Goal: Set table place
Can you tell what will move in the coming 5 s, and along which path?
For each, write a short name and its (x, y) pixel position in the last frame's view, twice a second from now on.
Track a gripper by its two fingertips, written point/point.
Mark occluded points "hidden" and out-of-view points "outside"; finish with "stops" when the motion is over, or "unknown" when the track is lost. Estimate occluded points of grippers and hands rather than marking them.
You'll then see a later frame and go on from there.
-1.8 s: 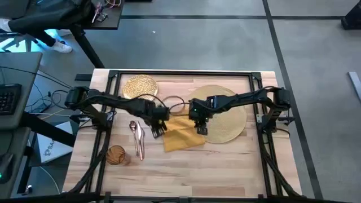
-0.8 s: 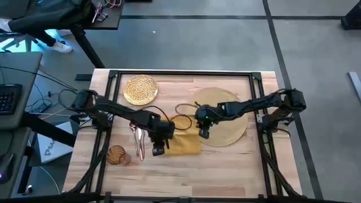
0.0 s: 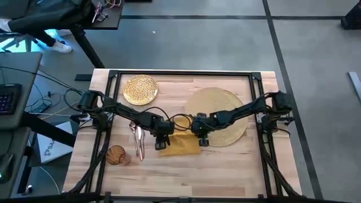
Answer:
yellow cloth napkin: (179, 136) (179, 136) (178, 136) (177, 122) (176, 130) (174, 143) (170, 146) (168, 136) (165, 132) (164, 132) (162, 132)
left gripper: (166, 147)/(170, 145) (166, 147)/(169, 146) (166, 147)/(168, 146) (162, 142)/(164, 141) (156, 148)/(158, 147) (160, 155)/(162, 154) (170, 158)/(173, 157) (174, 139)/(176, 137) (170, 133)/(173, 132) (162, 137)/(166, 136) (154, 142)/(159, 141)
right gripper: (197, 138)/(200, 139) (197, 140)/(201, 140) (198, 142)/(201, 142) (194, 135)/(197, 136) (196, 142)/(198, 143) (202, 145)/(206, 147) (208, 140)/(214, 142) (216, 134)/(223, 136) (219, 131)/(227, 133) (219, 129)/(227, 131) (218, 128)/(227, 129)

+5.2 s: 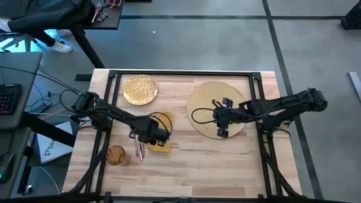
metal fork: (140, 141) (140, 141) (140, 141) (140, 141) (142, 138) (156, 129) (162, 130) stops
left gripper: (151, 143)/(156, 143) (143, 138)/(151, 139) (140, 134)/(147, 135) (139, 134)/(144, 135) (142, 133)/(146, 133) (155, 127)/(158, 127) (162, 127)/(164, 127) (162, 126)/(165, 126) (162, 124)/(167, 124) (163, 126)/(167, 126) (162, 130)/(166, 130)

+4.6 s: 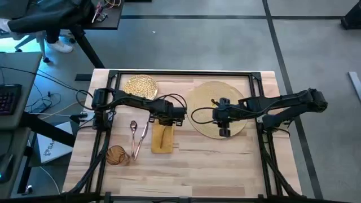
yellow cloth napkin: (162, 133) (162, 134) (161, 134) (157, 133) (153, 133) (153, 133) (153, 133) (153, 133) (154, 133) (156, 133) (158, 133)
round woven placemat: (217, 110) (217, 110) (217, 110) (217, 110) (216, 112) (207, 126) (199, 136) (193, 137) stops
metal fork: (164, 131) (163, 132) (161, 132) (156, 132) (153, 131) (153, 131) (153, 131) (152, 131) (153, 132) (155, 133) (157, 134)
left gripper: (164, 126)/(167, 126) (162, 131)/(166, 131) (160, 135)/(164, 136) (154, 139)/(158, 141) (150, 139)/(154, 141) (150, 137)/(154, 139) (150, 136)/(154, 137) (150, 136)/(154, 137) (152, 135)/(155, 136) (154, 135)/(157, 136) (156, 135)/(159, 135)
right gripper: (218, 127)/(227, 128) (218, 126)/(227, 128) (218, 125)/(226, 127) (218, 125)/(226, 127) (214, 124)/(219, 126) (205, 137)/(208, 139) (201, 145)/(204, 146) (202, 143)/(205, 145) (203, 141)/(207, 143) (206, 137)/(210, 139) (209, 135)/(214, 137)

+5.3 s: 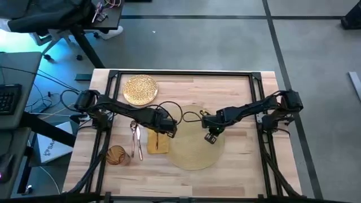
gold patterned plate: (140, 90) (140, 90) (140, 90) (153, 91) (162, 91) (163, 91) (165, 91) (167, 91) (170, 92) (181, 102) (190, 131)
left gripper: (155, 133)/(160, 134) (147, 103)/(157, 105) (144, 85)/(153, 87) (154, 87)/(161, 90) (155, 88)/(160, 91) (147, 91)/(151, 92) (153, 95)/(157, 97) (153, 91)/(158, 93) (149, 86)/(156, 88) (139, 82)/(148, 84) (139, 83)/(148, 85)
right gripper: (210, 134)/(217, 136) (212, 118)/(219, 121) (211, 108)/(217, 112) (206, 98)/(211, 102) (194, 89)/(198, 94) (179, 84)/(182, 89) (180, 87)/(182, 91) (181, 88)/(182, 91) (182, 88)/(184, 90) (191, 91)/(193, 93) (201, 113)/(203, 114)

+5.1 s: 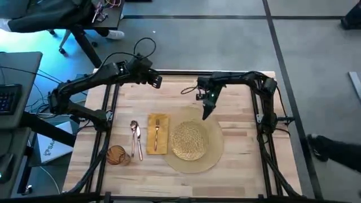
yellow cloth napkin: (158, 134) (158, 134) (158, 134) (157, 135) (156, 135) (156, 135) (155, 135) (151, 130) (149, 124) stops
round woven placemat: (192, 140) (193, 142) (193, 142) (192, 144) (192, 142) (192, 142) (190, 145) (184, 142) (180, 139) (177, 140) (176, 143)
gold patterned plate: (190, 140) (197, 148) (197, 147) (196, 148) (197, 147) (197, 147) (193, 150) (183, 144) (178, 134) (175, 133) (175, 135)
metal fork: (157, 135) (157, 135) (157, 135) (156, 136) (155, 136) (155, 136) (154, 136) (150, 130) (148, 125) stops
right gripper: (202, 119)/(205, 120) (203, 118)/(206, 118) (204, 133)/(206, 134) (201, 135)/(204, 135) (199, 131)/(202, 132) (202, 134)/(205, 135) (200, 136)/(203, 136) (189, 127)/(191, 128) (185, 118)/(187, 119) (184, 117)/(186, 119) (192, 124)/(196, 126)

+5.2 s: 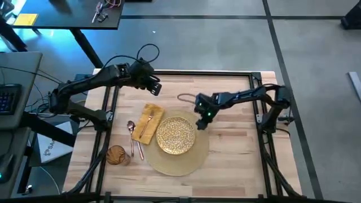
yellow cloth napkin: (148, 123) (151, 123) (154, 122) (157, 121) (158, 123) (159, 128) (161, 131) stops
round woven placemat: (176, 143) (181, 139) (187, 135) (192, 131) (192, 132) (192, 132) (191, 134) stops
gold patterned plate: (175, 135) (180, 132) (184, 129) (189, 125) (189, 126) (190, 126) (188, 128) stops
metal fork: (147, 124) (150, 123) (153, 123) (157, 122) (157, 124) (159, 129) (160, 132) stops
left gripper: (138, 87)/(147, 90) (143, 103)/(151, 106) (149, 119)/(155, 122) (154, 135)/(159, 138) (155, 137)/(159, 139) (159, 141)/(163, 142) (162, 144)/(166, 145) (150, 142)/(156, 144) (142, 140)/(149, 142) (136, 139)/(143, 140) (130, 137)/(138, 138)
right gripper: (197, 127)/(202, 130) (201, 121)/(207, 124) (206, 114)/(212, 118) (210, 108)/(216, 112) (209, 114)/(215, 117) (213, 122)/(219, 125) (215, 131)/(221, 134) (214, 128)/(221, 131) (212, 124)/(219, 128) (211, 122)/(217, 126) (209, 120)/(215, 123)

